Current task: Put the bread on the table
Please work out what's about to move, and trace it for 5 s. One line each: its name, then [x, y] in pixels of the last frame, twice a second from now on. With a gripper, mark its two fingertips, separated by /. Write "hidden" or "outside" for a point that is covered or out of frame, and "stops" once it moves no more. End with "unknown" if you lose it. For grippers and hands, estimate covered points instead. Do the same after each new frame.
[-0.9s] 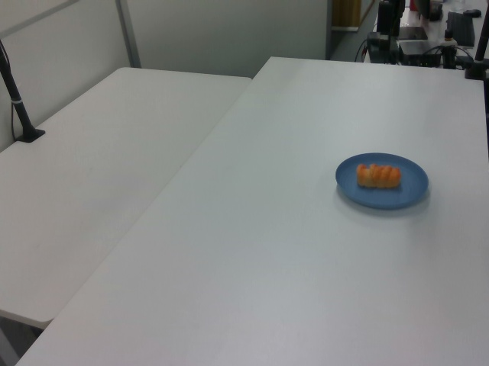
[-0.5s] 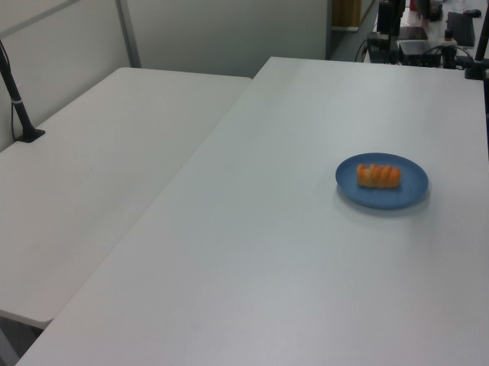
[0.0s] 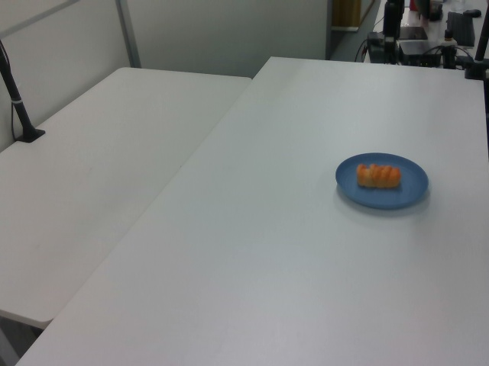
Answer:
golden bread roll: [379, 176] [379, 176] [379, 176] [379, 176] [379, 176] [379, 176] [378, 173] [381, 151] [380, 120] [376, 92] [366, 80]
gripper: [395, 38]/[390, 52] [403, 53]/[402, 67] [393, 97]/[391, 113] [386, 135]/[383, 152] [379, 158]/[377, 176] [379, 168]/[378, 182] [378, 172]/[377, 180] [383, 150]/[381, 158] [382, 119]/[380, 126] [379, 90]/[376, 97] [369, 77]/[364, 84]

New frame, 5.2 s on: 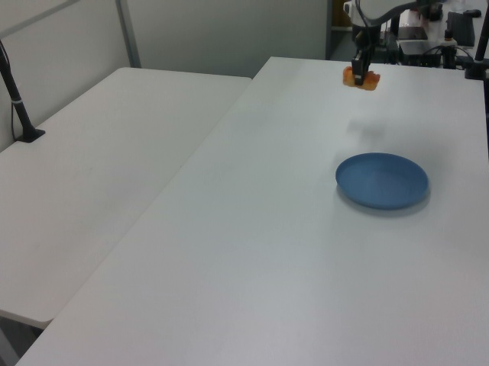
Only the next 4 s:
golden bread roll: [361, 79] [338, 92] [323, 95] [321, 103] [321, 107] stops
gripper: [363, 78]/[358, 85] [340, 92]/[335, 99] [325, 94]/[319, 102] [327, 99]/[320, 108] [330, 95]/[319, 109] [322, 80]/[310, 94] [326, 63]/[317, 76] [354, 56]/[343, 70] [390, 51]/[382, 64]

